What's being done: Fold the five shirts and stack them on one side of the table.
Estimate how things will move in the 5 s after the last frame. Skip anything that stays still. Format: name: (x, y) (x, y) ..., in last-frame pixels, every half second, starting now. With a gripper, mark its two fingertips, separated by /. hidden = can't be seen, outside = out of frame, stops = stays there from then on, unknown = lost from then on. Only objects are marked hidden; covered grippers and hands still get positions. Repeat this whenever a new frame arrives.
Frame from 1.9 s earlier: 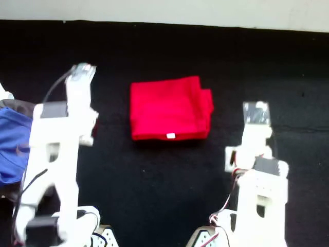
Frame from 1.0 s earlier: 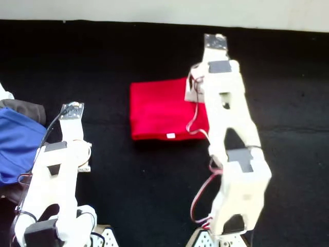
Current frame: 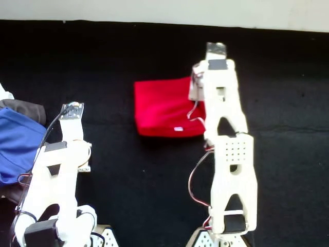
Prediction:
red folded shirt: (175, 108) (177, 109) (193, 98) (229, 82) (250, 76) (250, 78) (249, 80) stops
blue printed t-shirt: (15, 144) (15, 144) (15, 144) (15, 144) (15, 144) (15, 144) (15, 144) (15, 144) (15, 144) (16, 144) (29, 145)
left gripper: (74, 156)/(78, 156) (74, 156)/(78, 156) (74, 156)/(78, 156) (74, 156)/(78, 156) (66, 154)/(71, 154) (53, 151)/(60, 150) (39, 148)/(49, 146) (8, 164)/(28, 155) (4, 175)/(14, 170) (10, 165)/(14, 164) (50, 122)/(55, 122)
right gripper: (210, 94)/(206, 94) (212, 97)/(208, 97) (226, 82)/(222, 83) (263, 68)/(259, 68) (283, 64)/(277, 63) (282, 65)/(274, 63) (282, 67)/(270, 64) (267, 69)/(248, 68) (241, 88)/(220, 91) (247, 106)/(228, 110) (251, 121)/(234, 123)

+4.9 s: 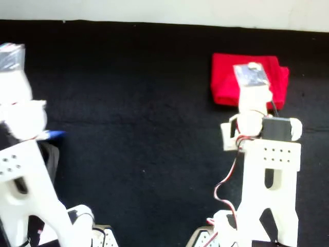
blue printed t-shirt: (18, 144) (71, 147) (88, 147) (105, 146) (122, 146) (122, 146) (122, 146) (122, 146) (122, 146) (122, 145) (119, 136)
dark gray shirt: (24, 151) (21, 150) (20, 150) (20, 151) (20, 151) (19, 154) (19, 156) (19, 159) stops
left gripper: (31, 127)/(35, 127) (129, 104)/(133, 105) (91, 122)/(102, 120) (53, 141)/(70, 135) (15, 159)/(39, 150) (17, 156)/(40, 150) (19, 153)/(42, 151) (35, 155)/(57, 160) (74, 167)/(97, 179) (80, 160)/(92, 166) (78, 119)/(82, 121)
right gripper: (249, 119)/(231, 122) (261, 128)/(245, 127) (251, 126)/(234, 126) (241, 124)/(224, 126) (231, 122)/(214, 126) (213, 114)/(196, 117) (195, 105)/(179, 109) (181, 97)/(165, 101) (182, 99)/(167, 104) (183, 105)/(170, 109) (187, 119)/(178, 122)

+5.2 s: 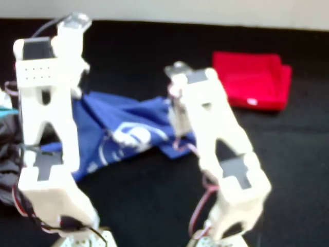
blue printed t-shirt: (118, 131) (130, 129) (138, 129) (150, 132) (162, 134) (169, 135) (169, 135) (168, 135) (166, 135) stops
left gripper: (77, 95)/(81, 96) (108, 91)/(113, 93) (113, 101)/(118, 103) (94, 102)/(105, 105) (74, 103)/(92, 106) (86, 118)/(106, 126) (123, 144)/(142, 156) (120, 141)/(138, 150) (105, 127)/(120, 133) (115, 128)/(136, 133) (120, 131)/(135, 134)
right gripper: (188, 127)/(182, 129) (204, 135)/(199, 136) (214, 123)/(209, 124) (227, 118)/(218, 118) (240, 113)/(227, 113) (248, 110)/(233, 110) stops

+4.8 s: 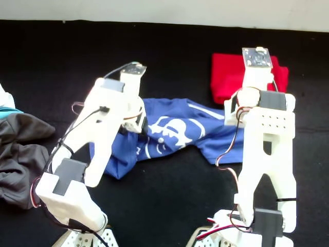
blue printed t-shirt: (166, 135) (164, 133) (160, 132) (156, 131) (157, 136) (158, 137) (159, 138) (158, 129) (156, 105) (149, 89) (142, 74)
left gripper: (123, 133)/(144, 136) (115, 129)/(120, 130) (81, 129)/(85, 130) (46, 130)/(51, 131) (51, 150)/(56, 151) (56, 158)/(61, 159) (56, 158)/(61, 159) (50, 132)/(55, 133) (44, 84)/(49, 84) (30, 59)/(35, 59) (16, 33)/(21, 33)
right gripper: (248, 111)/(232, 111) (248, 111)/(232, 111) (232, 104)/(216, 105) (217, 98)/(199, 100) (160, 92)/(144, 98) (131, 103)/(117, 110) (126, 107)/(118, 111) (145, 83)/(141, 85) (196, 37)/(192, 38) (222, 18)/(217, 19) (248, 0)/(242, 0)

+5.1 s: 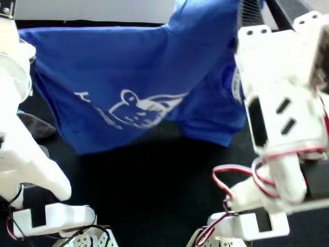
blue printed t-shirt: (145, 75) (158, 97) (168, 126) (153, 129) (151, 131) (153, 141) (154, 147) (159, 154) stops
left gripper: (20, 40)/(24, 39) (17, 68)/(21, 68) (11, 82)/(16, 82) (45, 89)/(50, 90) (63, 81)/(68, 82) (71, 94)/(76, 95) (64, 119)/(68, 120) (64, 158)/(69, 160) (61, 167)/(68, 171) (49, 145)/(66, 152) (55, 139)/(71, 143)
right gripper: (257, 0)/(250, 0) (292, 19)/(286, 19) (313, 50)/(310, 51) (235, 41)/(229, 43) (216, 54)/(212, 55) (214, 77)/(209, 78) (217, 104)/(212, 104) (226, 136)/(221, 137) (229, 145)/(221, 146) (220, 123)/(205, 126) (207, 122)/(194, 125)

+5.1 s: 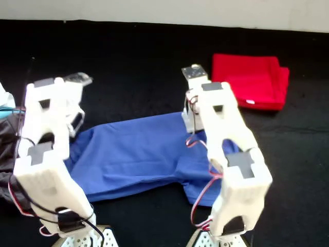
blue printed t-shirt: (159, 156) (159, 145) (159, 143) (158, 141) (157, 139) stops
left gripper: (57, 139)/(73, 142) (62, 113)/(69, 114) (58, 120)/(72, 125) (59, 117)/(71, 121) (63, 109)/(69, 111) (62, 119)/(73, 119) (62, 127)/(76, 127) (60, 131)/(73, 131) (61, 147)/(76, 147) (68, 161)/(86, 163) (69, 163)/(88, 165)
right gripper: (205, 123)/(192, 126) (208, 104)/(202, 105) (214, 84)/(202, 85) (219, 87)/(203, 89) (222, 96)/(205, 98) (221, 110)/(204, 113) (216, 120)/(200, 123) (212, 120)/(195, 125) stops

